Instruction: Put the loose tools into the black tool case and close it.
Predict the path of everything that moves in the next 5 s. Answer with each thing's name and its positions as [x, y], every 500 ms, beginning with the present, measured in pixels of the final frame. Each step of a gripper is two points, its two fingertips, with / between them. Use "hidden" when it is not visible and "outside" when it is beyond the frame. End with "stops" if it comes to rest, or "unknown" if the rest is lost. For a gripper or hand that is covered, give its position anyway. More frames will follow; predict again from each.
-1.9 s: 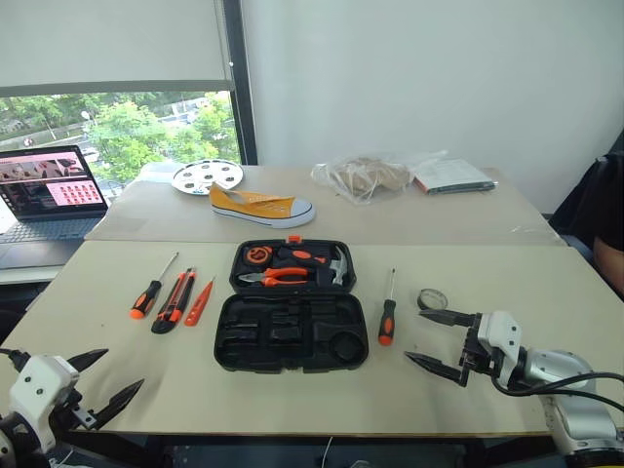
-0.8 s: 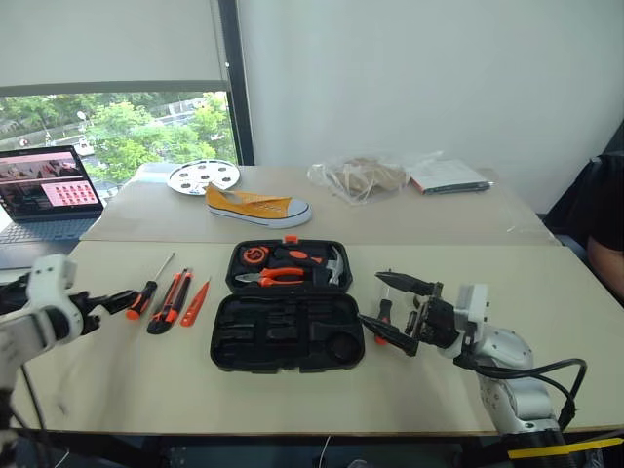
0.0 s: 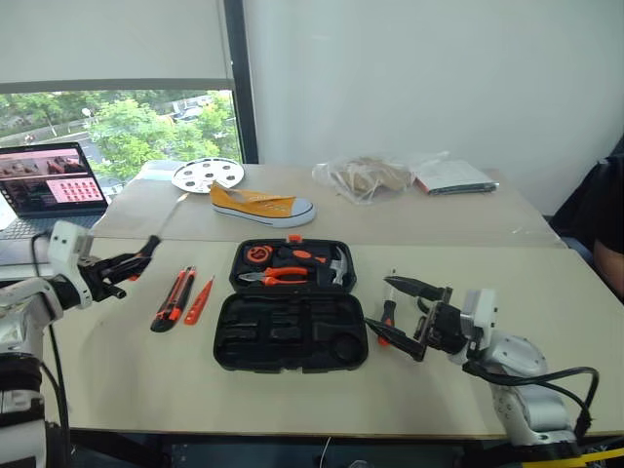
black and orange screwdriver: [154, 241] [276, 303] [278, 302] [281, 302] [285, 302] [288, 301] [285, 303] [282, 304] [282, 305] [284, 304] [277, 305]
black and orange screwdriver: [388, 313] [387, 312] [391, 313] [393, 313] [396, 314] [398, 314] [396, 314] [394, 314] [393, 314] [392, 312] [380, 271]
orange and black utility knife: [174, 300] [175, 300] [177, 299] [181, 298] [185, 297] [188, 294] [185, 296] [181, 298] [182, 297] [184, 296] [176, 298]
left gripper: [142, 254]/[151, 259] [255, 300]/[253, 310] [261, 300]/[258, 311] [267, 302]/[264, 312] [272, 304]/[269, 312] [274, 303]/[272, 311] [272, 297]/[269, 309] [270, 291]/[266, 307] [222, 297]/[236, 327] [206, 311]/[219, 351] [198, 318]/[212, 361]
right gripper: [383, 279]/[365, 319] [414, 294]/[394, 336] [415, 297]/[392, 336] [415, 297]/[392, 336] [414, 297]/[391, 336] [413, 297]/[391, 336] [427, 308]/[403, 344] [440, 319]/[414, 351] [434, 322]/[412, 349] [401, 309]/[390, 327] [385, 271]/[377, 282]

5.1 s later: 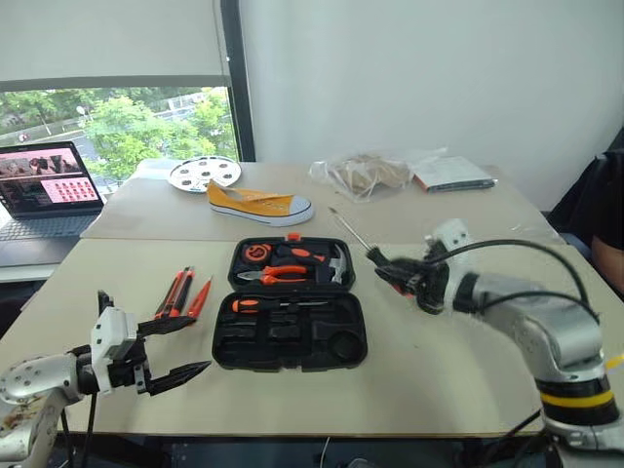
black and orange screwdriver: [376, 257] [321, 304] [311, 312] [311, 313] [311, 314] [305, 316] [306, 317] [307, 316] [309, 314] stops
orange voltage tester pen: [200, 301] [202, 300] [203, 300] [201, 301] [200, 302] [192, 305] [193, 305] [196, 303] [199, 301] [207, 296] [224, 291]
left gripper: [197, 319]/[212, 362] [194, 333]/[209, 376] [192, 334]/[207, 377] [192, 336]/[208, 379] [195, 332]/[211, 373] [178, 334]/[198, 372] [125, 338]/[155, 362] [155, 317]/[181, 331] [186, 296]/[207, 300] [205, 289]/[225, 294] [218, 286]/[230, 294]
right gripper: [384, 260]/[375, 270] [335, 295]/[335, 312] [324, 302]/[325, 320] [321, 298]/[326, 324] [312, 307]/[314, 312] [306, 306]/[308, 312] [322, 289]/[318, 307] [343, 283]/[336, 312] [365, 278]/[354, 316] [378, 280]/[366, 321] [386, 284]/[374, 325]

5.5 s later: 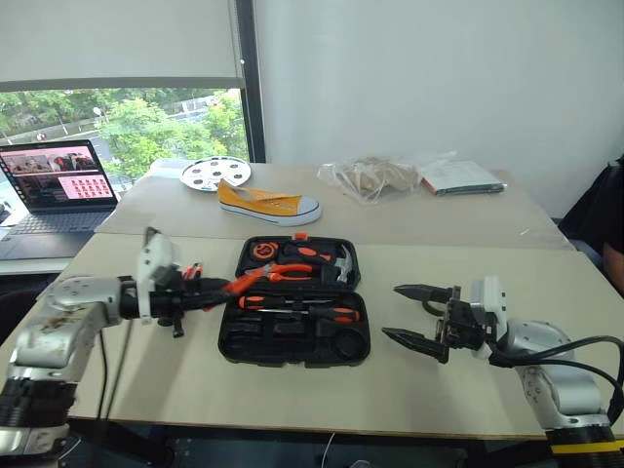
orange voltage tester pen: [240, 286] [265, 313] [269, 320] [270, 320] [269, 320] [268, 321] [262, 322] [274, 319] [269, 319] stops
orange and black utility knife: [181, 295] [181, 295] [181, 295] [183, 295] [184, 295] [182, 295] [175, 298] [189, 292] [185, 294] [186, 295] [221, 293]
left gripper: [231, 283]/[236, 294] [254, 305]/[254, 322] [261, 310]/[260, 327] [264, 310]/[263, 323] [266, 311]/[264, 319] [268, 313]/[266, 318] [255, 303]/[253, 315] [72, 360]/[118, 368] [141, 298]/[176, 302] [183, 290]/[204, 296] [220, 287]/[227, 304]
right gripper: [394, 289]/[381, 330] [394, 292]/[382, 334] [394, 294]/[381, 336] [393, 295]/[380, 337] [391, 296]/[379, 338] [390, 297]/[377, 339] [390, 294]/[377, 335] [393, 295]/[379, 336] [381, 286]/[367, 328] [383, 292]/[369, 333] [397, 300]/[385, 342]

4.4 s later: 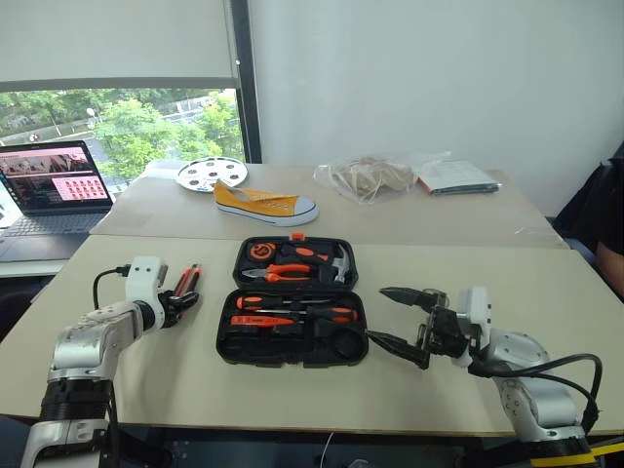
orange and black utility knife: [179, 296] [215, 288] [249, 316] [280, 339] [283, 341] [283, 344] stops
left gripper: [175, 292]/[199, 295] [215, 282]/[222, 298] [243, 308]/[244, 327] [269, 329]/[266, 351] [289, 307]/[286, 349] [279, 328]/[277, 341] [282, 331]/[279, 336] [286, 332]/[283, 337] [267, 325]/[268, 342] [241, 311]/[248, 347] [237, 309]/[243, 355]
right gripper: [379, 291]/[365, 331] [397, 298]/[384, 340] [399, 305]/[386, 348] [402, 310]/[387, 354] [398, 311]/[385, 354] [398, 311]/[385, 354] [398, 311]/[385, 354] [400, 309]/[386, 352] [420, 305]/[403, 342] [440, 299]/[422, 331] [439, 295]/[428, 317]

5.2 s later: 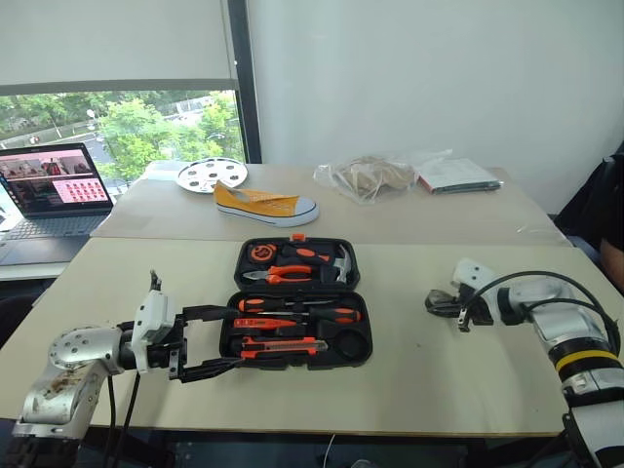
black and orange screwdriver: [316, 315] [316, 315] [317, 315] [316, 316] [315, 316] [312, 316] [313, 316] [313, 316] [310, 316] [311, 322] [313, 329]
orange voltage tester pen: [267, 324] [267, 324] [269, 323] [268, 324] [266, 325] [262, 326] [263, 325] [264, 325] [260, 326] [260, 331] [262, 337]
orange and black utility knife: [280, 347] [280, 348] [281, 347] [280, 348] [279, 349] [276, 350] [277, 350] [277, 349] [274, 350] [273, 357] [274, 364]
roll of black tape: [439, 303] [358, 315] [354, 331] [353, 339] [351, 342] [348, 343] [348, 344] [347, 345] [344, 345] [346, 354] [347, 363]
black tool case: [296, 305] [296, 305] [298, 306] [297, 306] [295, 306] [292, 307] [292, 307] [293, 306] [291, 306] [291, 312] [292, 318]
left gripper: [241, 312]/[245, 360] [234, 321]/[238, 371] [231, 320]/[237, 368] [225, 319]/[234, 366] [216, 309]/[225, 342] [209, 293]/[211, 296] [218, 317]/[219, 321] [223, 329]/[224, 332] [212, 295]/[214, 298] [208, 296]/[216, 301] [195, 295]/[212, 301]
right gripper: [434, 293]/[427, 310] [360, 316]/[349, 333] [350, 333]/[346, 353] [347, 340]/[349, 366] [352, 324]/[357, 346] [362, 282]/[361, 286] [349, 314]/[349, 319] [343, 335]/[342, 340] [359, 283]/[358, 286] [364, 288]/[359, 295] [380, 292]/[370, 303]

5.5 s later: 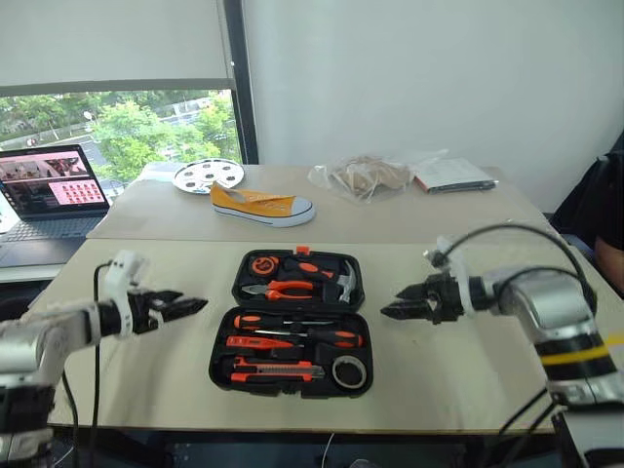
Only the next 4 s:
orange voltage tester pen: [263, 343] [263, 344] [262, 344] [258, 340] [273, 352] hidden hidden hidden hidden
orange and black utility knife: [274, 371] [273, 371] [274, 370] [271, 366] [291, 376] hidden hidden hidden hidden
roll of black tape: [349, 372] [349, 373] [350, 371] [347, 361] [365, 358] hidden hidden hidden hidden
black tool case: [293, 325] [293, 326] [293, 323] [289, 311] [302, 330] [308, 357] [309, 354] [297, 342] [301, 331]
left gripper: [183, 293]/[208, 301] [228, 283]/[233, 288] [240, 285]/[244, 291] [224, 279]/[228, 286] [218, 309]/[221, 315] [208, 334]/[215, 357] [221, 310]/[222, 314] [234, 316]/[235, 321] [241, 288]/[242, 291]
right gripper: [395, 295]/[380, 311] [363, 290]/[359, 297] [353, 285]/[351, 293] [351, 276]/[350, 283] [369, 283]/[366, 292] [389, 319]/[387, 345] [404, 373]/[403, 376] [360, 352]/[359, 356] [377, 356]/[376, 360]

